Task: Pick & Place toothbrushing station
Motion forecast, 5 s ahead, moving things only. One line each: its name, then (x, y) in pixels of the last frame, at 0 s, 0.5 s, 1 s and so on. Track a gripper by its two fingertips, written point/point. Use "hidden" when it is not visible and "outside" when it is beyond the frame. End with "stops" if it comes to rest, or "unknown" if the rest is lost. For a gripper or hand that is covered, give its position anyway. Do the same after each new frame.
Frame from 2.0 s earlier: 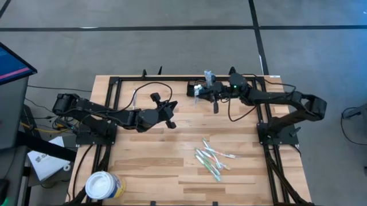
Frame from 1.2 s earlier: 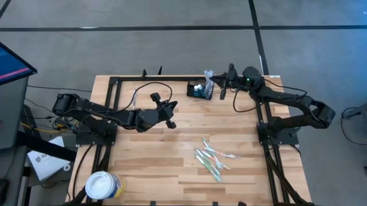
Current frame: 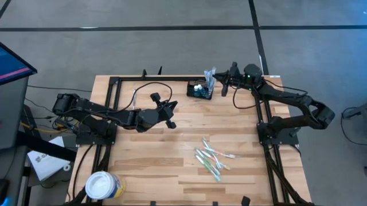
wrapped light blue toothbrush: (211, 80) (210, 82) (209, 85) (208, 86) (209, 87) stops
robot's right gripper: (212, 75)/(212, 75) (211, 77)/(211, 77) (209, 80)/(209, 80) (207, 84)/(208, 83) (208, 85)/(208, 83) (211, 84)/(211, 82) (211, 87)/(212, 85) (212, 88)/(213, 84) (212, 89)/(214, 84) (217, 93)/(218, 89) (219, 110)/(219, 106)

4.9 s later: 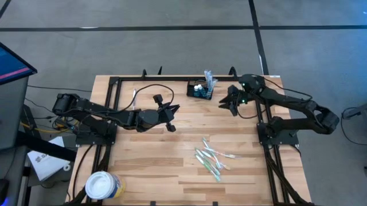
wrapped pink toothbrush: (221, 153) (221, 153) (221, 153) (221, 153) (221, 153) (221, 153) (221, 153) (220, 151) (220, 149) (214, 142) (209, 138)
robot's left gripper: (179, 105)/(179, 105) (179, 105)/(179, 105) (180, 107)/(181, 107) (180, 107)/(181, 107) (180, 107)/(181, 107) (180, 107)/(181, 107) (180, 107)/(181, 107) (180, 107)/(181, 107) (184, 113)/(184, 114) (189, 120)/(189, 121) (195, 120)/(195, 121)
robot's right gripper: (218, 106)/(219, 102) (220, 123)/(220, 120) (226, 141)/(225, 138) (228, 152)/(227, 149) (229, 155)/(228, 151) (229, 156)/(228, 151) (228, 158)/(228, 154) (226, 156)/(226, 156) (227, 150)/(227, 150) (222, 143)/(222, 143) (217, 136)/(217, 136)

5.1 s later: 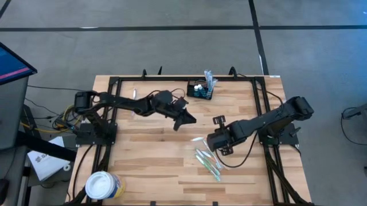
wrapped pink toothbrush: (208, 137) (202, 137) (195, 136) (192, 136) (191, 135) (191, 133) (191, 130) (192, 128) (191, 120) (192, 114) (191, 102)
robot's left gripper: (196, 120)/(196, 122) (194, 129)/(193, 132) (195, 129)/(194, 134) (195, 131)/(194, 135) (194, 131)/(193, 135) (194, 129)/(194, 134) (195, 129)/(195, 131) (195, 129)/(195, 129) (195, 119)/(195, 120) (195, 113)/(196, 113) (194, 102)/(194, 103)
robot's right gripper: (217, 134)/(217, 134) (208, 131)/(208, 131) (202, 129)/(202, 129) (197, 128)/(197, 128) (195, 127)/(195, 127) (195, 125)/(195, 125) (194, 126)/(194, 126) (194, 127)/(193, 125) (196, 128)/(195, 123) (202, 129)/(202, 125) (204, 127)/(204, 124)

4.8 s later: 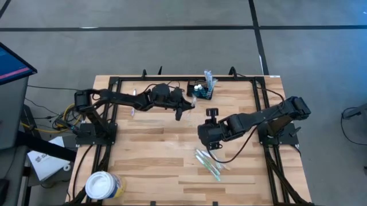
wrapped pink toothbrush: (192, 106) (189, 95) (187, 87) (186, 80) (189, 76) (191, 75) (190, 75) (191, 76) stops
robot's left gripper: (195, 107)/(195, 107) (191, 94)/(191, 94) (190, 83)/(190, 83) (190, 77)/(191, 77) (191, 71)/(191, 72) (194, 72)/(194, 73) (192, 71)/(193, 71) (193, 73)/(193, 73) stops
robot's right gripper: (204, 127)/(204, 125) (205, 125)/(205, 123) (207, 120)/(208, 118) (210, 115)/(210, 112) stops

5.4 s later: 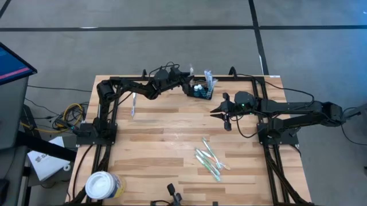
robot's left gripper: (192, 74)/(194, 76) (192, 73)/(195, 77) (191, 70)/(194, 74) (188, 64)/(192, 68) (177, 69)/(181, 73) (163, 80)/(167, 83) (151, 91)/(156, 93) (142, 99)/(147, 101) (135, 106)/(141, 108) (131, 108)/(137, 109) (128, 111)/(134, 112)

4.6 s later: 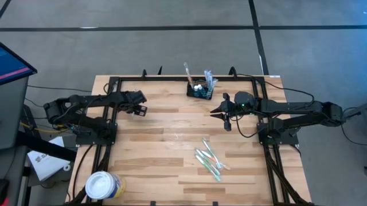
wrapped purple toothbrush: (134, 103) (134, 103) (134, 103) (135, 103) (141, 104) (152, 105) (165, 104) (172, 104) (174, 104) (178, 104) (186, 106)
robot's left gripper: (131, 108)/(136, 110) (129, 111)/(135, 113) (130, 114)/(136, 115) (133, 115)/(135, 116) (135, 116)/(136, 116) (146, 116)/(147, 116) (161, 117)/(161, 117) (165, 119)/(166, 119) (167, 118)/(167, 118) (171, 119)/(171, 119) (179, 122)/(179, 122)
robot's right gripper: (210, 115)/(210, 113) (210, 115)/(210, 113) (210, 115)/(210, 113) (210, 115)/(210, 113) (210, 115)/(210, 113) (208, 113)/(208, 110) (202, 117)/(202, 115) (193, 118)/(192, 116) (189, 121)/(189, 119) stops

